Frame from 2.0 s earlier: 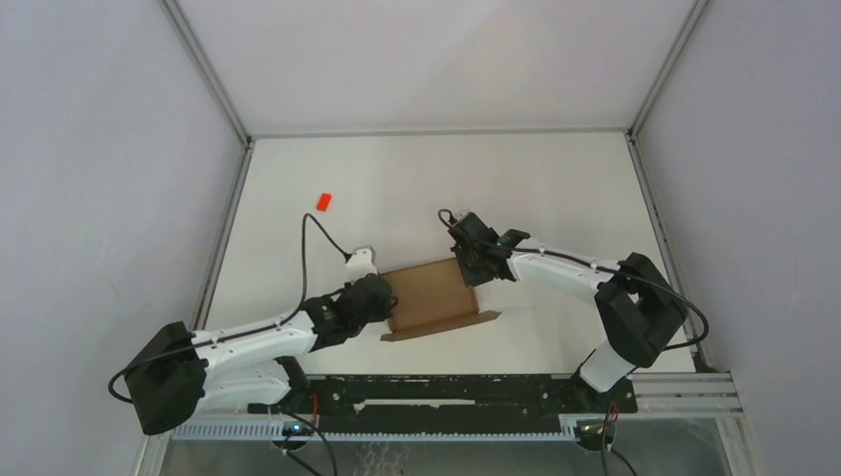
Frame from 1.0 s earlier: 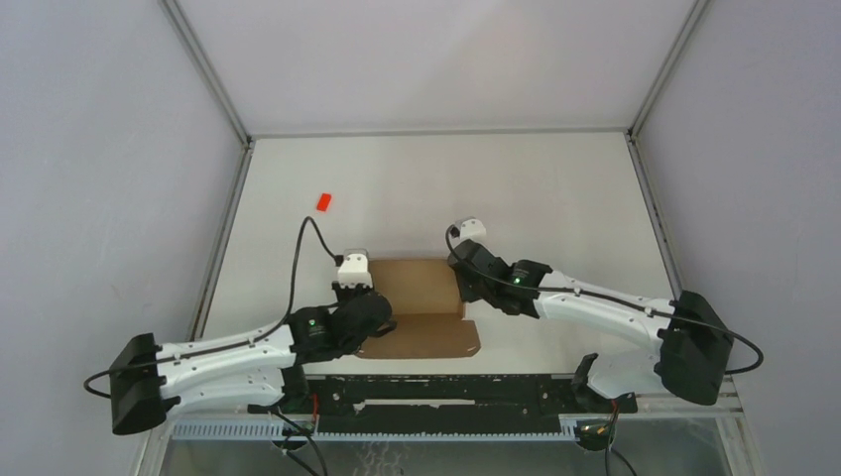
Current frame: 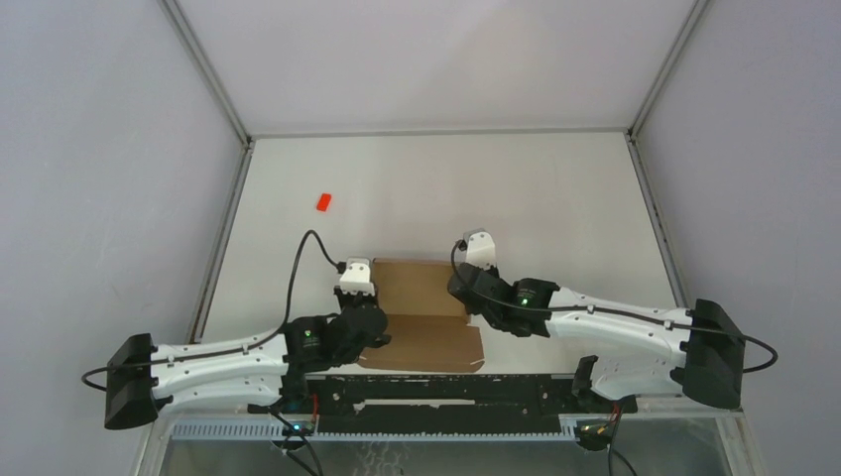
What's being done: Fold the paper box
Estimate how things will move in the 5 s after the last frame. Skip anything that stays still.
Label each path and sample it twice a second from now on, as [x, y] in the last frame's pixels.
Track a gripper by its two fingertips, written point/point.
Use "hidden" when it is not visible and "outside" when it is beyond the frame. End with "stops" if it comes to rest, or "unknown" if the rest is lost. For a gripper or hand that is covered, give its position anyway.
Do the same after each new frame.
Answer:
brown cardboard box: [420, 317] [427, 315] [428, 315] [426, 317] [427, 313] [428, 313] [433, 314] [443, 316] [447, 306] [457, 292] [465, 274]
robot's left gripper: [372, 284]/[373, 284] [376, 285]/[377, 286] [374, 285]/[376, 285] [376, 282]/[378, 283] [377, 281]/[379, 281] [377, 281]/[379, 281] [380, 282]/[383, 282] [393, 282]/[398, 283] [401, 274]/[406, 274] [418, 255]/[423, 256] [419, 249]/[424, 250]
robot's right gripper: [471, 290]/[471, 290] [474, 285]/[474, 285] [471, 283]/[472, 283] [469, 291]/[476, 289] [470, 297]/[483, 293] [466, 293]/[485, 288] [473, 282]/[496, 277] [491, 280]/[514, 277] [500, 283]/[522, 282] [496, 284]/[516, 283] [501, 268]/[522, 267]

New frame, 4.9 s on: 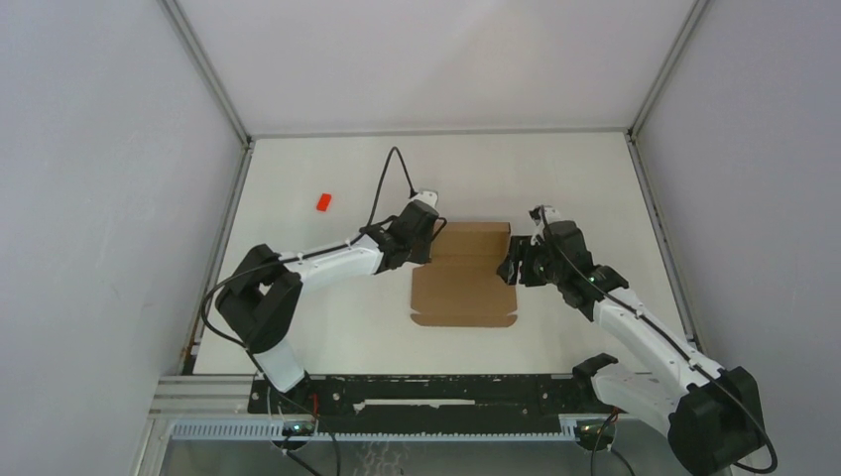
brown cardboard box: [465, 275] [463, 271] [469, 254] [465, 255] [463, 255] [461, 255] [461, 253] [458, 246] [455, 241] stops
robot's left gripper: [419, 249]/[424, 250] [418, 245]/[422, 247] [424, 232]/[429, 233] [424, 233]/[428, 234] [424, 230]/[431, 231] [427, 226]/[433, 227] [428, 225]/[434, 227] [436, 213]/[442, 215] [438, 210]/[444, 211] [420, 190]/[428, 191] [382, 193]/[391, 192]
robot's right gripper: [499, 271]/[520, 269] [523, 224]/[543, 226] [502, 205]/[521, 204] [499, 189]/[515, 189] [507, 204]/[526, 203] [507, 203]/[525, 201] [499, 211]/[513, 209] [497, 207]/[510, 205] [495, 219]/[508, 217] [495, 220]/[508, 219] [491, 239]/[503, 238]

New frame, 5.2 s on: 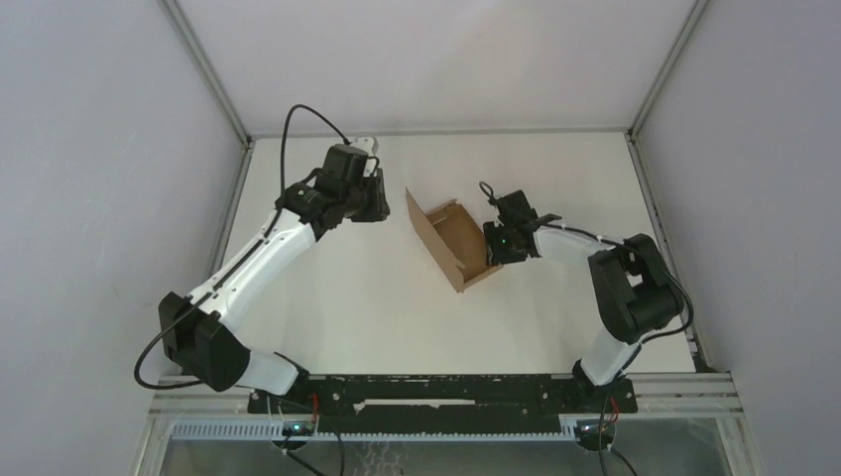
brown cardboard box: [452, 241] [446, 247] [442, 251] [442, 251] [440, 253] [434, 259] [425, 272] [418, 275] stops
robot's left gripper: [378, 210]/[387, 209] [372, 217]/[381, 216] [363, 235]/[371, 234] [376, 287]/[384, 287] [392, 300]/[405, 297] [396, 298]/[409, 295] [383, 290]/[396, 286] [370, 292]/[385, 289] stops
robot's right gripper: [489, 262]/[502, 260] [460, 298]/[475, 294] [500, 208]/[511, 209] [483, 207]/[493, 207] [475, 216]/[484, 214] [477, 245]/[486, 242] [473, 271]/[483, 268] [465, 285]/[475, 281] [481, 279]/[491, 277] [470, 288]/[480, 288] [461, 290]/[470, 290]

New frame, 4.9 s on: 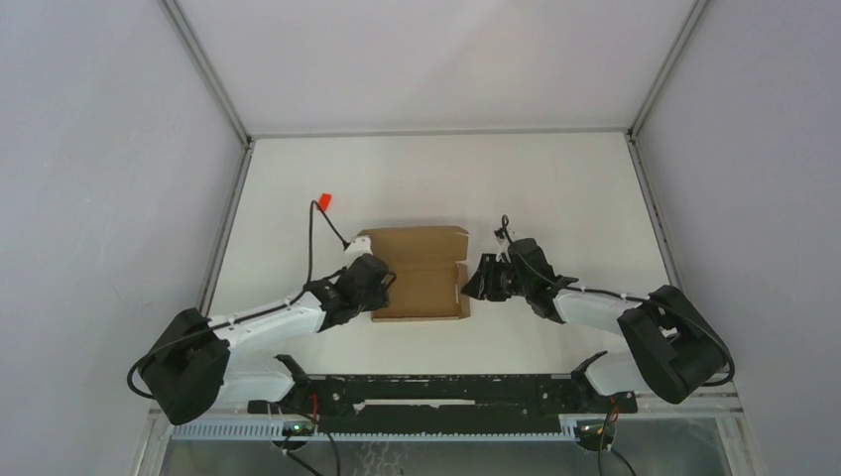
brown cardboard box: [417, 272] [415, 272] [415, 270] [419, 269] [424, 268] [430, 265] [433, 263] [435, 261] [439, 258] [445, 254] [448, 254]
robot's left gripper: [371, 295]/[385, 293] [372, 293]/[386, 291] [374, 292]/[387, 290] [375, 291]/[389, 290] [377, 290]/[391, 289] [381, 291]/[394, 289] [382, 292]/[395, 290] [394, 281]/[399, 281] [420, 274]/[421, 274] [437, 269]/[438, 269] [437, 269]/[448, 268]
robot's right gripper: [462, 290]/[471, 290] [456, 290]/[463, 290] [452, 290]/[460, 289] [456, 291]/[463, 290] [465, 288]/[471, 287] [474, 284]/[477, 283] [478, 279]/[481, 278] [479, 278]/[480, 277] [479, 278]/[481, 277] [486, 276]/[491, 276] [487, 277]/[492, 276]

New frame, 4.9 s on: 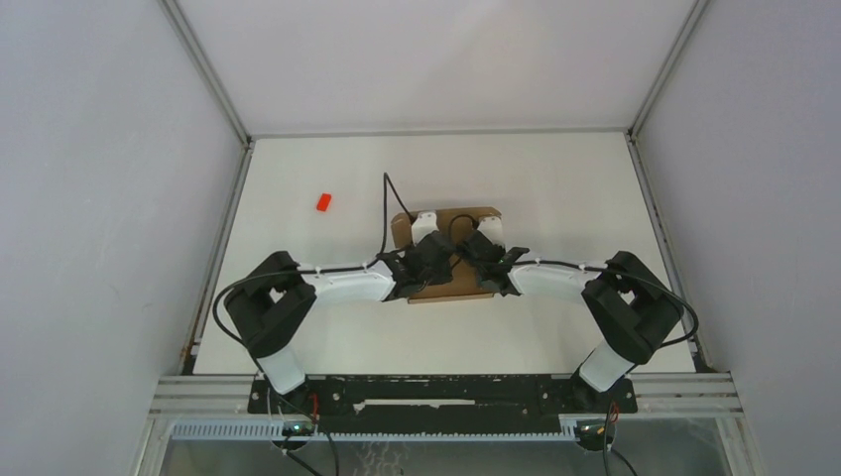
brown cardboard box: [448, 254] [445, 254] [442, 252] [445, 252] [448, 249] [448, 245] [449, 242] [451, 237] [450, 235] [450, 234] [457, 233]
robot's right gripper: [488, 277]/[493, 276] [484, 277]/[489, 276] [482, 275]/[488, 274] [483, 273]/[491, 272] [487, 264]/[496, 263] [490, 257]/[495, 256] [493, 250]/[497, 250] [496, 248]/[499, 248] [493, 245]/[498, 244] [492, 239]/[495, 238] [500, 249]/[503, 248]

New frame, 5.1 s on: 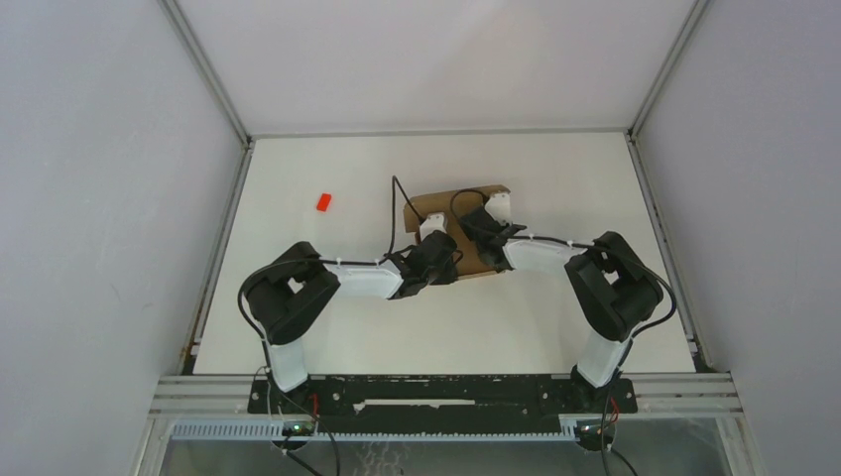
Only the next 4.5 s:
robot's right gripper: [501, 252]/[503, 252] [499, 255]/[504, 255] [496, 257]/[506, 258] [496, 246]/[508, 247] [500, 241]/[504, 241] [496, 234]/[509, 235] [489, 222]/[501, 222] [489, 224]/[497, 224] [492, 223]/[495, 223] [490, 226]/[504, 226]

